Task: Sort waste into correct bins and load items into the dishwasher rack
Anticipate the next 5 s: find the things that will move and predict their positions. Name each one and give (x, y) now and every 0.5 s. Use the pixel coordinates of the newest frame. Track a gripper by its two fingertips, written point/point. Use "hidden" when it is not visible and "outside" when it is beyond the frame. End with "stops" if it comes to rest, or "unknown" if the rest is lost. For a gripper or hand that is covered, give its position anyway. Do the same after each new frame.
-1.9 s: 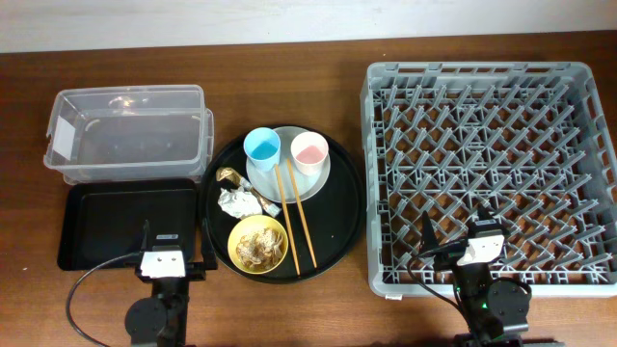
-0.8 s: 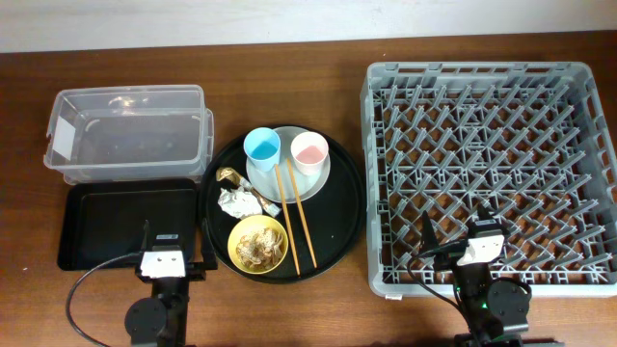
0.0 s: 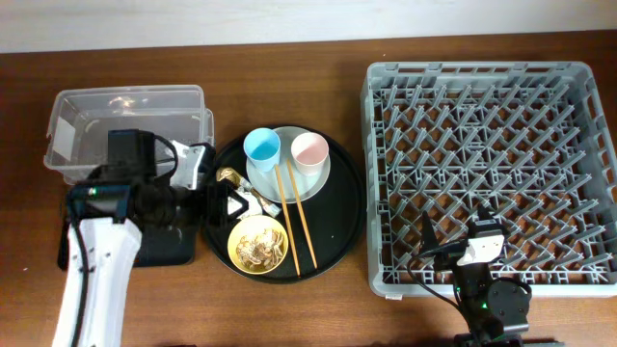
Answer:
crumpled white napkin: (239, 202) (239, 202) hidden hidden hidden (153, 147) stops
robot's left gripper: (212, 205)/(245, 204) (208, 201)/(239, 195) (224, 211)/(251, 206) (210, 168)/(210, 168) (128, 128)/(148, 118) (174, 160)/(188, 153) (239, 190)/(264, 183) (240, 189)/(261, 182) (245, 199)/(254, 196) (246, 184)/(246, 184) (132, 124)/(148, 108)

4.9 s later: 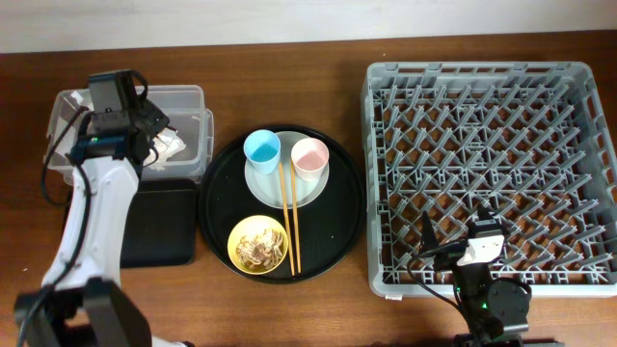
yellow bowl: (257, 244) (257, 244) (257, 244) hidden (254, 231) (246, 214) (179, 196) (111, 195) (112, 193) (163, 196) (233, 209)
food scraps: (258, 248) (258, 248) (258, 248) hidden hidden hidden (111, 197) (110, 224) (115, 238) stops
robot's left gripper: (138, 116)/(139, 116) (241, 185)/(241, 185) (281, 251)/(287, 252) (282, 258)/(285, 259) (281, 235)/(281, 235) (278, 242)/(278, 242) (199, 184)/(199, 184) (102, 188)/(102, 188) (101, 186)/(101, 186) (99, 183)/(99, 183) (259, 209)/(259, 209)

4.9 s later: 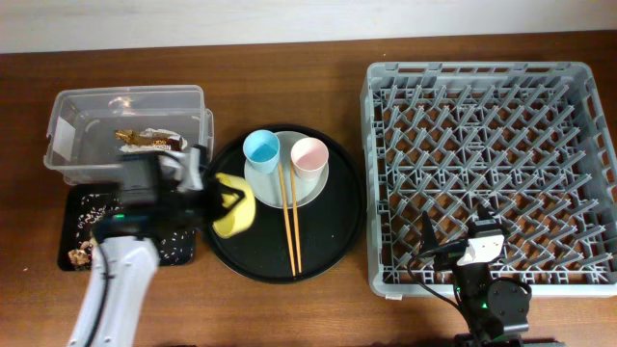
yellow bowl: (232, 205) (237, 230) stops
wooden chopstick: (287, 219) (287, 219) (287, 219) (287, 219) (287, 219) (287, 219) (287, 219) (284, 221) (300, 218) (339, 212) (377, 205)
robot's left gripper: (237, 193)/(237, 193) (267, 243)/(267, 243) (216, 174)/(255, 170) (87, 186)/(136, 154) (65, 200)/(110, 162) stops
robot's right gripper: (426, 213)/(476, 206) (426, 213)/(476, 206) (426, 213)/(476, 206) (423, 213)/(473, 205) (410, 156)/(450, 161) (276, 232)/(287, 227) (285, 231)/(294, 228) (282, 239)/(291, 236) (289, 221)/(290, 221) (386, 169)/(387, 169) (379, 179)/(391, 179)

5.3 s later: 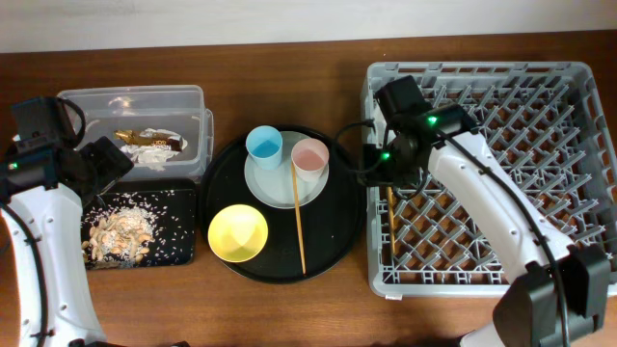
wooden chopstick: (299, 217) (299, 217) (297, 217) (337, 190) (377, 181) (381, 195) stops
pink cup: (309, 158) (309, 158) (309, 158) (309, 158) (309, 158) (309, 158) (309, 158) hidden hidden (380, 83) (368, 109)
robot's right gripper: (363, 179)/(376, 180) (288, 229)/(306, 226) (293, 240)/(304, 238) (291, 219)/(291, 218) (388, 188)/(388, 188) (368, 187)/(378, 187) (305, 160)/(319, 151) (299, 171)/(300, 169) (303, 173)/(303, 172) (383, 87)/(383, 86) (373, 118)/(374, 118)

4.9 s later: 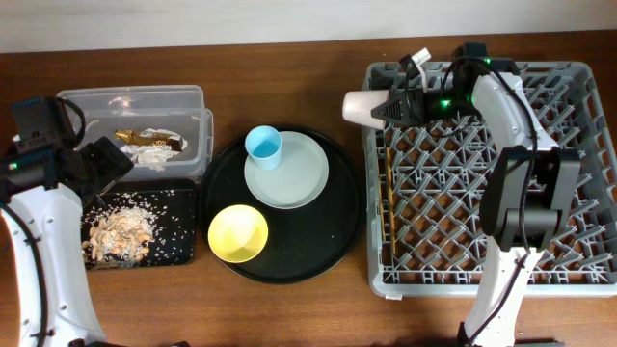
wooden chopstick: (390, 202) (390, 202) (397, 212) (399, 213) (399, 213) (398, 212) (394, 209) stops
pink cup: (365, 108) (383, 115) (387, 115) (387, 118) (399, 151) hidden hidden hidden (396, 144) stops
robot's right gripper: (373, 114)/(373, 114) (390, 124)/(390, 124) (397, 158)/(398, 158) (374, 103)/(374, 103) (390, 131)/(390, 131) (373, 192)/(387, 190) (374, 181)/(377, 181) (373, 182)/(376, 181) (361, 153)/(381, 148) (229, 159)/(241, 149) (250, 160)/(260, 152)

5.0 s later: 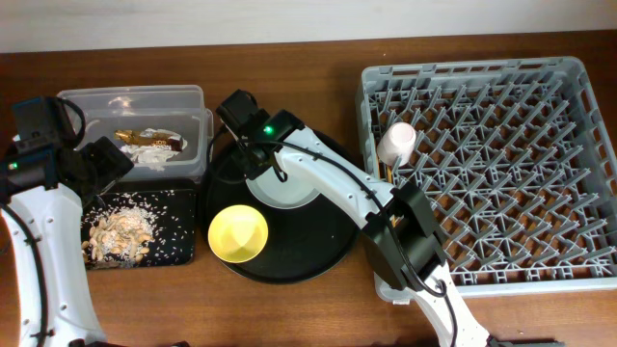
yellow bowl: (238, 233) (238, 233) (238, 233) (238, 233) (238, 233) (237, 226) (235, 217) stops
wooden chopstick: (391, 206) (391, 206) (391, 206) (391, 206) (391, 206) (398, 208) (406, 211) stops
blue cup: hidden hidden (368, 171) (381, 195) (379, 193) (336, 220) (283, 254) (283, 244) (285, 234) (296, 222) (296, 222)
robot's right gripper: (250, 160)/(260, 152) (270, 159)/(270, 159) (370, 159)/(370, 159) (396, 195)/(396, 195) (399, 185)/(399, 185) (392, 192)/(392, 192) (431, 202)/(440, 203) (262, 270)/(267, 264) (333, 235)/(339, 230) (275, 246)/(288, 234) (300, 226)/(300, 226)

